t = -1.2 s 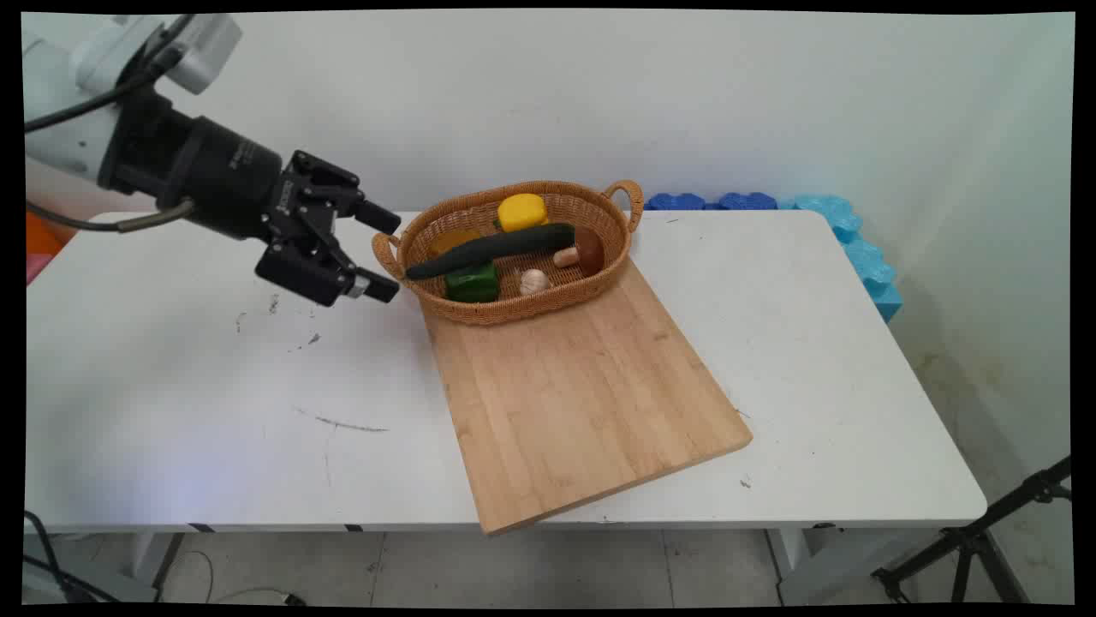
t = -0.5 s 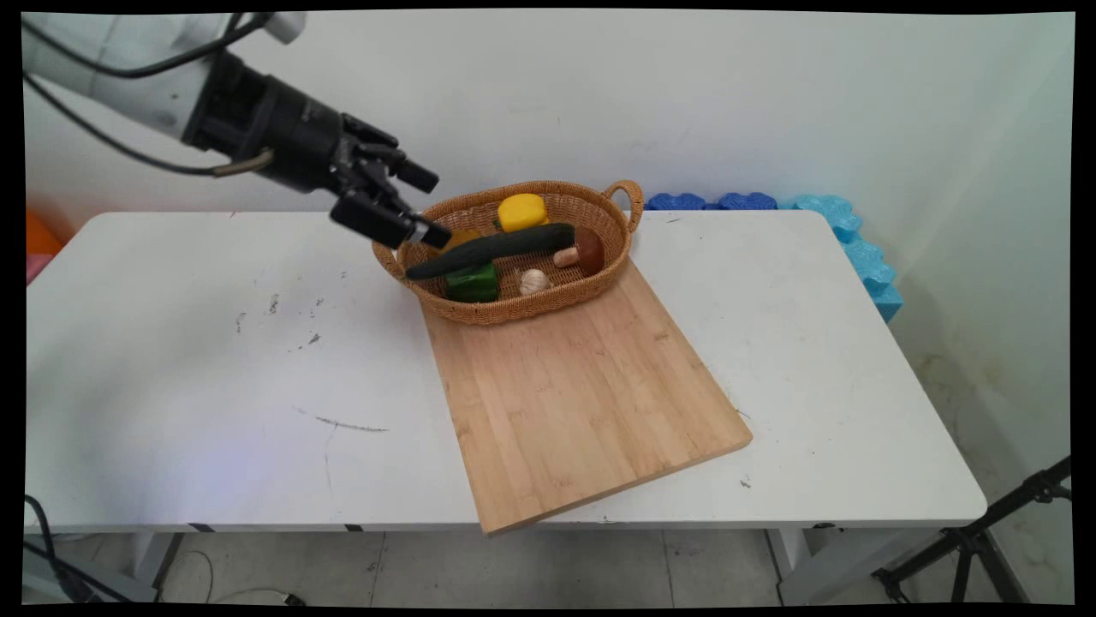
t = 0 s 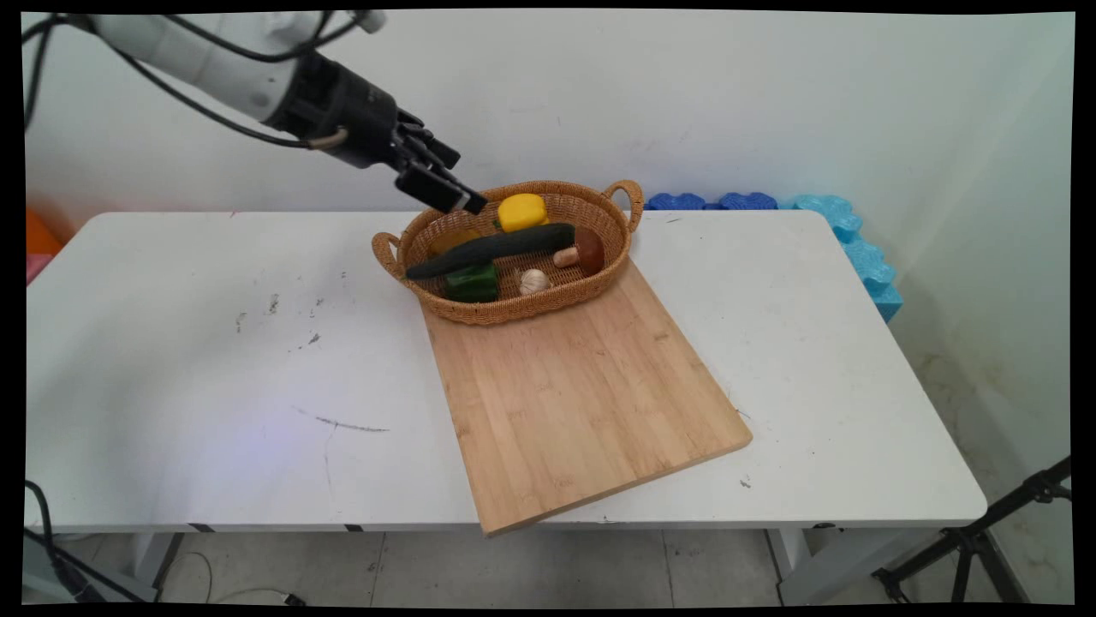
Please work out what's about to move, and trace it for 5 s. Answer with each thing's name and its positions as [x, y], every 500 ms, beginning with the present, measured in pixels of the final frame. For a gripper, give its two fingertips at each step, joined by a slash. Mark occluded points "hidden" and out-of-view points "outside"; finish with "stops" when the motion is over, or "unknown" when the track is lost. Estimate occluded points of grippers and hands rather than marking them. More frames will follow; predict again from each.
dark green cucumber: [491, 247] [491, 247] [491, 247] [491, 247] [491, 246] [493, 243] [495, 236] [495, 210] [495, 188] [500, 216] [509, 283]
black robot gripper: [457, 159]/[481, 206] [471, 189]/[489, 221] [484, 216]/[496, 236] [489, 226]/[501, 246] [495, 232]/[505, 250] [495, 234]/[504, 250] [495, 228]/[503, 243] [493, 203]/[502, 217] [495, 180]/[501, 195] [499, 207]/[501, 225] [508, 275]/[507, 295]

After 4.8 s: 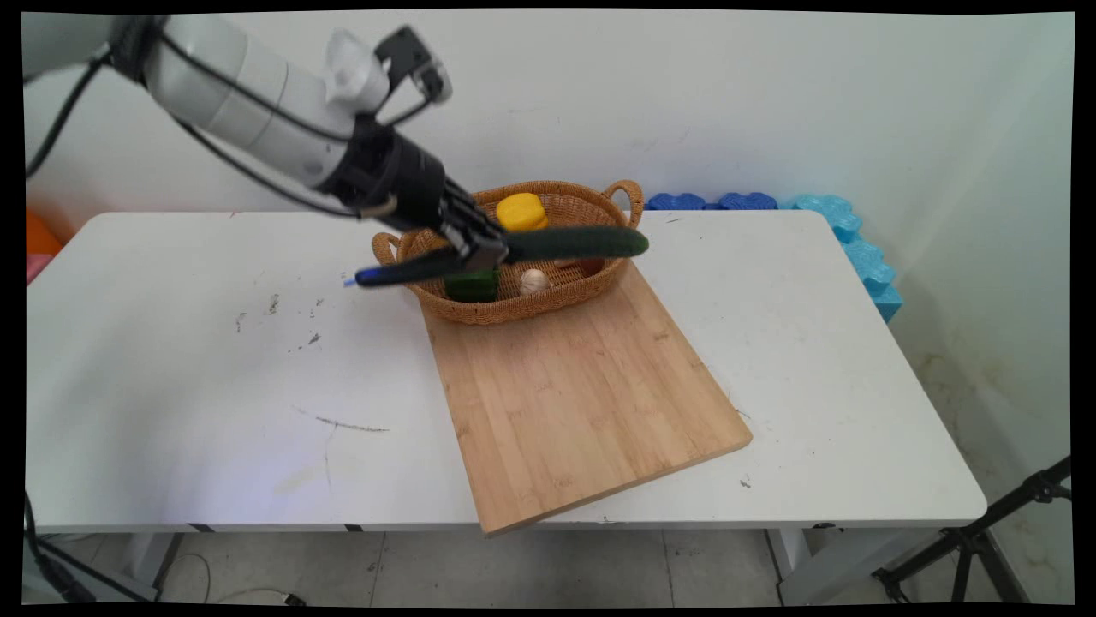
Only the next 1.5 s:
dark green cucumber: [504, 250] [519, 327] [539, 377] [553, 396]
black robot gripper: [502, 242]/[502, 260] [519, 320]/[516, 341] [540, 368]/[537, 391] [551, 386]/[551, 411]

